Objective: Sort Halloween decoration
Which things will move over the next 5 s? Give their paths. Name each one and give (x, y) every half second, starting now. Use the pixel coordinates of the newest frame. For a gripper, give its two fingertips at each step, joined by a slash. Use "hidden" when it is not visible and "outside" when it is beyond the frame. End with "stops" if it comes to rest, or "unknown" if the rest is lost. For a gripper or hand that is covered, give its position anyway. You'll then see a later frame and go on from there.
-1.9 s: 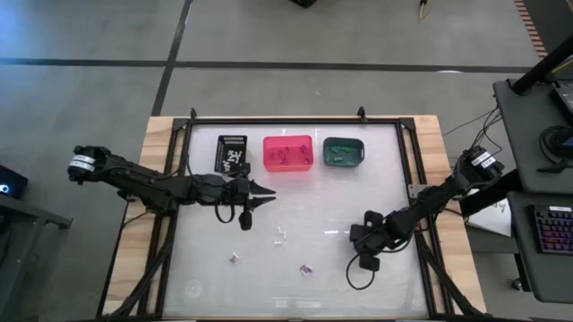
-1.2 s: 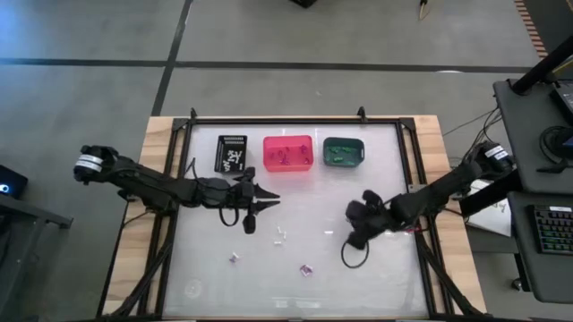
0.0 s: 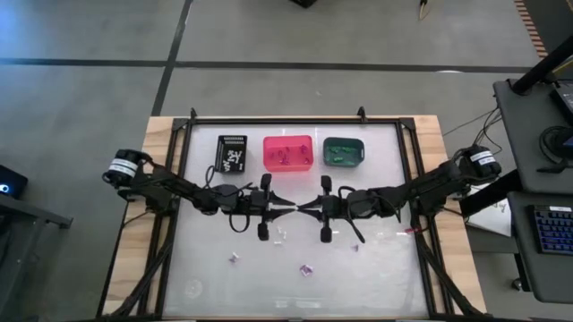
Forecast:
small white bone decoration: (295, 208) (296, 208) (296, 208) (296, 207) (275, 178) hidden hidden hidden hidden hidden hidden
robot's left gripper: (295, 205)/(295, 209) (298, 205)/(298, 209) (298, 207)/(298, 208) (298, 204)/(298, 204) (276, 177)/(276, 177) (235, 145)/(235, 145) (226, 141)/(227, 142) (227, 143)/(230, 145) (247, 153)/(250, 156) (251, 166)/(253, 170) (250, 166)/(252, 170)
robot's right gripper: (297, 209)/(297, 208) (297, 208)/(297, 208) (297, 208)/(297, 208) (297, 208)/(298, 203) (305, 194)/(307, 189) (306, 194)/(307, 189) (306, 194)/(307, 189) (306, 194)/(308, 189) (307, 203)/(308, 198) (330, 223)/(332, 219) (349, 247)/(352, 240)

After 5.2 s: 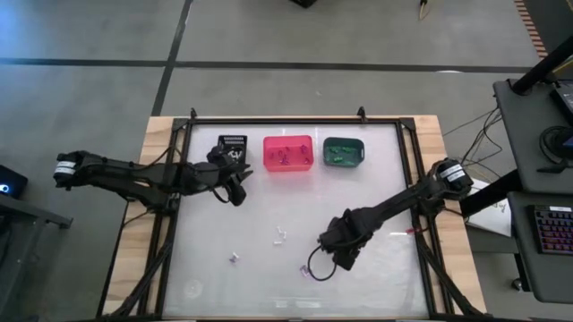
small purple decoration: hidden hidden hidden hidden hidden (277, 189) (278, 152) hidden hidden hidden (288, 150)
robot's left gripper: (250, 166)/(252, 170) (250, 167)/(252, 171) (250, 167)/(252, 171) (250, 167)/(253, 171) (254, 169)/(256, 173) (254, 176)/(256, 181) (253, 179)/(255, 183) (253, 179)/(254, 183) (253, 179)/(254, 183) (251, 180)/(253, 185) (253, 202)/(254, 206)
robot's right gripper: (353, 250)/(356, 244) (357, 251)/(361, 245) (357, 251)/(359, 248) (356, 246)/(356, 246) (315, 211)/(315, 211) (280, 193)/(280, 193) (276, 151)/(276, 151) (289, 139)/(289, 139) (286, 142)/(287, 141) (285, 145)/(285, 144) (295, 169)/(295, 168)

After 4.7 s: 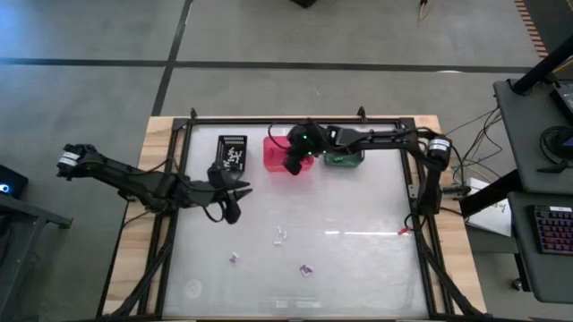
small white bone decoration: (278, 243) (278, 243) (278, 243) (278, 243) (278, 243) (278, 243) (278, 243) (274, 235) (264, 216) hidden hidden
robot's left gripper: (250, 184)/(252, 189) (251, 216)/(252, 221) (252, 236)/(252, 241) (271, 241)/(271, 246) (277, 234)/(277, 242) (280, 239)/(279, 246) (278, 241)/(278, 245) (274, 240)/(274, 240) (254, 192)/(254, 192) (229, 155)/(229, 155) (226, 152)/(227, 153)
robot's right gripper: (285, 152)/(286, 151) (300, 181)/(301, 180) (304, 203)/(304, 201) (305, 209)/(305, 208) (307, 217)/(307, 215) (309, 219)/(309, 217) (311, 220)/(311, 218) (311, 220)/(311, 218) (309, 220)/(309, 218) (304, 220)/(304, 218) (303, 220)/(303, 218)

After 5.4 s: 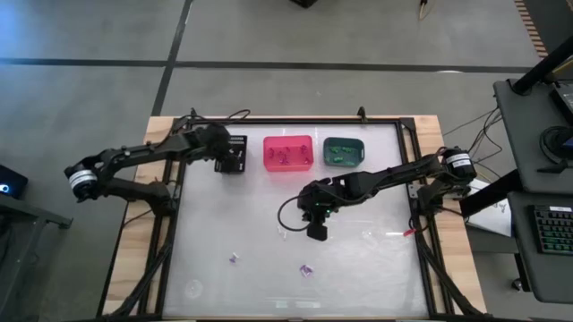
robot's left gripper: (224, 148)/(226, 150) (241, 154)/(243, 156) (255, 174)/(256, 178) (256, 180)/(257, 183) (260, 178)/(261, 182) (263, 178)/(264, 181) (266, 182)/(267, 185) stops
robot's right gripper: (303, 220)/(304, 218) (302, 223)/(303, 221) (303, 239)/(303, 237) (311, 251)/(312, 249) (324, 266)/(324, 265) (316, 279)/(316, 278) (309, 273)/(310, 272) (309, 269)/(313, 263) (308, 275)/(311, 269) (309, 272)/(310, 271) (308, 267)/(308, 267)

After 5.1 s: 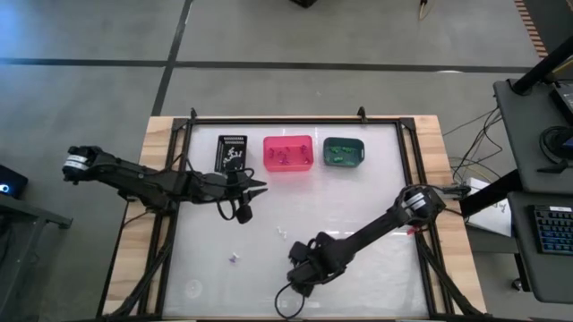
robot's left gripper: (266, 185)/(267, 188) (266, 188)/(267, 192) (258, 196)/(258, 200) (255, 198)/(256, 202) (259, 203)/(260, 206) (262, 212)/(262, 216) (266, 224)/(265, 228) (271, 232)/(270, 235) (278, 225)/(275, 231) stops
robot's right gripper: (307, 264)/(307, 264) (292, 229)/(293, 229) (284, 174)/(284, 174) (291, 146)/(292, 145) (287, 146)/(288, 143) (290, 180)/(291, 176) (306, 209)/(307, 205) (309, 215)/(310, 210) (311, 222)/(312, 217) stops

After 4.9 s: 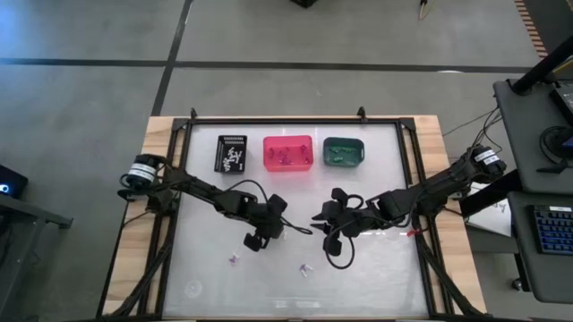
robot's left gripper: (280, 228)/(277, 232) (278, 230)/(278, 230) (273, 221)/(273, 221) (242, 151)/(242, 151) (232, 145)/(232, 145) (232, 145)/(234, 147) (245, 155)/(247, 158) (262, 184)/(264, 187) (260, 203)/(261, 207) stops
robot's right gripper: (312, 225)/(313, 220) (312, 225)/(312, 220) (312, 225)/(312, 221) (311, 223)/(312, 219) (311, 222)/(312, 217) (311, 222)/(312, 217) (311, 221)/(312, 217) (307, 231)/(308, 227) (308, 251)/(307, 247) (304, 268)/(302, 262) (303, 272)/(300, 265)

